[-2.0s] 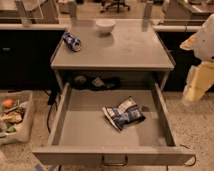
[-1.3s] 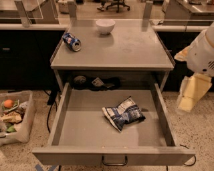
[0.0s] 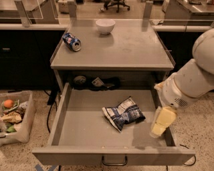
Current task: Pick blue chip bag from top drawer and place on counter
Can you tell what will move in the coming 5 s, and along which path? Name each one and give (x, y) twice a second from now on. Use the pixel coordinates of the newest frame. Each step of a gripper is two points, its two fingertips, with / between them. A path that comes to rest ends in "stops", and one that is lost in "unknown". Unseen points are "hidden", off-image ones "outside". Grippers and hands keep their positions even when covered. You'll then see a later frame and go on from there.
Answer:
robot gripper: (153, 136)/(155, 87) (135, 133)/(140, 91) (125, 132)/(133, 93) (121, 133)/(129, 97) (113, 135)/(123, 104) (113, 134)/(122, 104) (113, 130)/(121, 106) (113, 131)/(121, 106) (114, 135)/(123, 107) (116, 130)/(122, 110) (117, 126)/(121, 113)

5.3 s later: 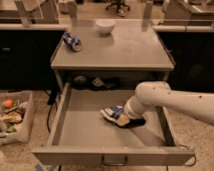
blue chip bag: (123, 117) (123, 116) (119, 108) (112, 83) (109, 56) (111, 52) (111, 43) (116, 40) (121, 38) (122, 40) (122, 44)
robot gripper: (118, 124)/(120, 115) (119, 122)/(121, 114) (117, 112)/(118, 105) (111, 86)/(114, 78) (109, 60)/(112, 53) (110, 55)/(113, 48) (110, 46)/(113, 39) (114, 42)/(116, 36) (119, 41)/(121, 34) (120, 42)/(121, 36) (119, 45)/(121, 38)

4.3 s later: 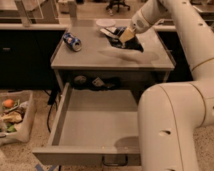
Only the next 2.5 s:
blue chip bag: (122, 39) (122, 43) (122, 44) (122, 44) (120, 46) (119, 47)
robot gripper: (120, 41)/(122, 35) (119, 44)/(121, 37) (119, 45)/(121, 38) (119, 45)/(121, 38) (117, 46)/(120, 37) (115, 48)/(119, 36)

